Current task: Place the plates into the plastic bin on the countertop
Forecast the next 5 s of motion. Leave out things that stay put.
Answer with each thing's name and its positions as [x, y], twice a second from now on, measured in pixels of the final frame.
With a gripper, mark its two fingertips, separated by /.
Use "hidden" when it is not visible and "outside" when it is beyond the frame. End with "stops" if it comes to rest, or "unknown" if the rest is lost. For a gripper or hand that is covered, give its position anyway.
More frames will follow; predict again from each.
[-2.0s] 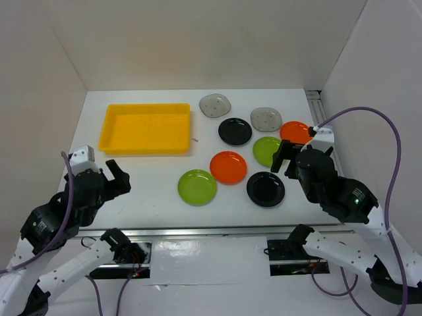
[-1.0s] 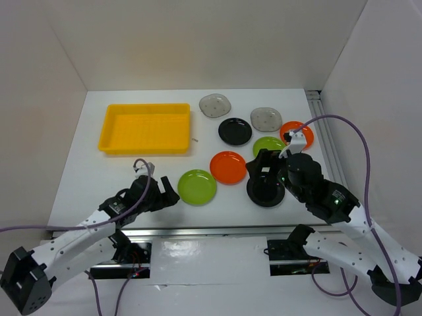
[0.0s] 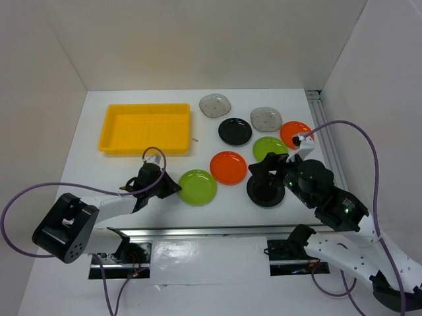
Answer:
green plate: [197, 188] [189, 165] [153, 119] [149, 115] [151, 128] stops
orange plate: [228, 168] [228, 168] [228, 168] [228, 168] [228, 168] [229, 168] [231, 167] [232, 167] [201, 147] [160, 121] [151, 126]
robot's left gripper: [178, 188]/[179, 187] [169, 166]/[169, 166] [138, 126]/[138, 126] [134, 120]/[137, 115] [134, 131]/[141, 120] [203, 170]/[218, 164] [210, 171]/[221, 166] [214, 167]/[215, 166] [192, 149]/[193, 148] [142, 126]/[143, 125] [132, 137]/[139, 123]
robot's right gripper: [248, 164]/[270, 162] [248, 165]/[270, 163] [245, 166]/[267, 163] [238, 170]/[259, 166] [237, 170]/[258, 167] [238, 169]/[259, 166] [241, 168]/[262, 166] stops

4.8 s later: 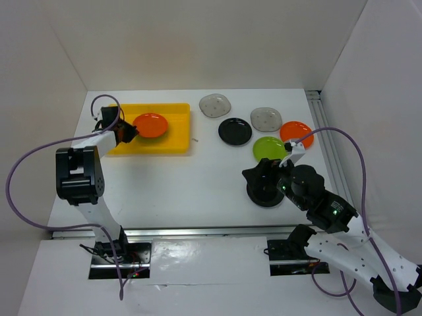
black plate: [266, 190] [266, 190] [266, 190] [267, 190] [255, 179] [198, 138] [155, 124] hidden [150, 127] stops
robot's left gripper: [136, 132]/[137, 131] [139, 116]/[151, 100] [216, 183]/[233, 181] [244, 186]/[258, 186] [250, 186]/[250, 186] [175, 130]/[175, 130] [136, 135]/[136, 135] [135, 125]/[148, 108] [222, 161]/[237, 155] [247, 155]/[261, 150] [256, 156]/[256, 156]
robot's right gripper: [242, 170]/[263, 167] [243, 170]/[264, 167] [266, 153]/[289, 157] [273, 153]/[296, 159] [271, 156]/[294, 161] [261, 161]/[284, 165] [253, 163]/[276, 165] [253, 161]/[276, 163] [255, 161]/[276, 163] [263, 158]/[284, 162] [271, 156]/[291, 160]

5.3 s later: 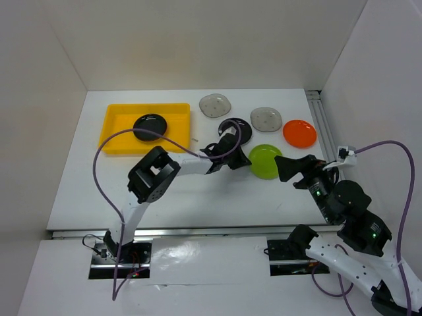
green plate: [266, 162] [227, 115] [156, 112] [145, 119] [150, 127] stops
black plate: [235, 132] [235, 132] [235, 132] [235, 132] [235, 132] [234, 132] [228, 138] [219, 153] [219, 162] [204, 154] [146, 115]
robot's left gripper: [249, 162]/[249, 162] [207, 122]/[207, 122] [133, 123]/[133, 123] [134, 137]/[140, 125] [137, 133]/[149, 116] [154, 154]/[170, 144] [150, 159]/[169, 151] [185, 156]/[204, 153] [192, 160]/[208, 158] [199, 157]/[199, 157] [132, 124]/[132, 124]
robot's right gripper: [275, 154]/[294, 158] [271, 157]/[290, 161] [262, 160]/[282, 163] [244, 157]/[265, 160] [253, 148]/[268, 160] [242, 133]/[251, 140] [246, 138]/[246, 138] [233, 155]/[233, 155] [235, 160]/[235, 160] [229, 161]/[245, 164] [238, 164]/[256, 168]

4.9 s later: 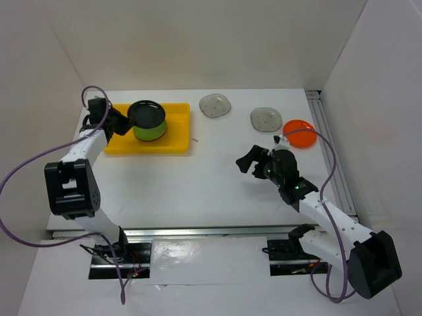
black plate: [146, 115] [144, 120] [149, 126] stops
orange plate: [299, 134] [299, 134] [299, 134] [299, 134] [299, 134] [299, 132] [294, 129] [290, 127] [289, 126] [288, 126] [275, 131]
clear plate: [266, 119] [266, 119] [266, 119] [266, 119] [266, 119] [266, 119] [262, 119] [258, 119] [256, 118] stops
robot's left gripper: [135, 122]/[135, 122] [131, 126]/[134, 120] [132, 132]/[142, 115] [132, 121]/[147, 105] [138, 132]/[156, 120] [142, 136]/[160, 125] [146, 137]/[164, 128] [148, 138]/[166, 129] [149, 138]/[167, 130] [149, 138]/[167, 130] [159, 140]/[177, 135]
robot's right gripper: [238, 160]/[255, 165] [242, 168]/[260, 172] [270, 149]/[285, 162] [288, 154]/[298, 170] [296, 142]/[302, 156] [295, 141]/[298, 148] [296, 141]/[297, 144] [296, 141]/[297, 144] [295, 136]/[297, 143] [296, 137]/[296, 137] [301, 136]/[301, 136]

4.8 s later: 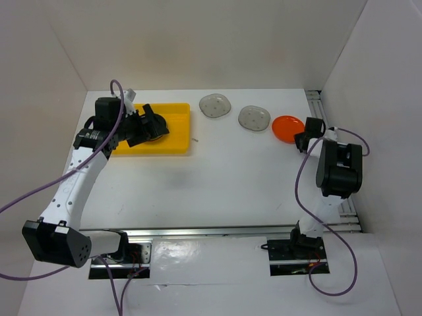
orange plate: [288, 129] [262, 132] [235, 136] [213, 138] [188, 133] [163, 128] [149, 125] stops
clear plate: [254, 118] [254, 118] [254, 118] [254, 118] [254, 118] [254, 118] [253, 119] [249, 125] [246, 130] [235, 139] [219, 143]
robot's left gripper: [150, 138]/[168, 130] [174, 139]/[190, 135] [193, 142]/[206, 139] [200, 141]/[200, 141] [137, 118]/[137, 117] [131, 131]/[139, 118] [128, 128]/[141, 111] [138, 120]/[155, 107] [148, 121]/[166, 111] [184, 132]/[201, 127] [193, 136]/[202, 134]
robot's right gripper: [298, 140]/[298, 140] [277, 123]/[277, 123] [241, 136]/[241, 136] [234, 139]/[236, 139] [234, 160]/[249, 166] [240, 160]/[255, 166] [260, 146]/[274, 158] [264, 121]/[271, 128] [268, 127]/[268, 127] [252, 143]/[252, 143] [233, 144]/[233, 144]

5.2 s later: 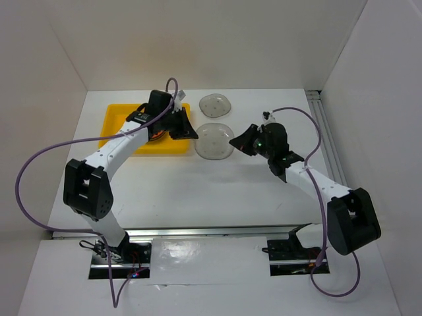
clear plate: [214, 141] [168, 122] [155, 121] [151, 123] stops
clear plate: [215, 105] [215, 105] [215, 105] [215, 105] [215, 105] [215, 106] [215, 111] [207, 134] [201, 136] [187, 128] [143, 109]
robot's left gripper: [197, 136]/[197, 136] [151, 124]/[151, 124] [124, 126]/[125, 124] [126, 131]/[134, 116] [147, 116]/[165, 104] [144, 121]/[163, 110] [152, 119]/[171, 110] [174, 131]/[191, 126] [190, 136]/[190, 136] [168, 127]/[168, 126] [133, 128]/[133, 128]
robot's right gripper: [230, 141]/[232, 142] [235, 147]/[251, 155] [235, 157]/[251, 163] [231, 155]/[246, 161] [224, 121]/[236, 130] [229, 112]/[231, 114] [235, 120]/[235, 120] [227, 132]/[227, 132] [222, 136]/[222, 136] [220, 146]/[238, 148] [228, 175]/[246, 177]

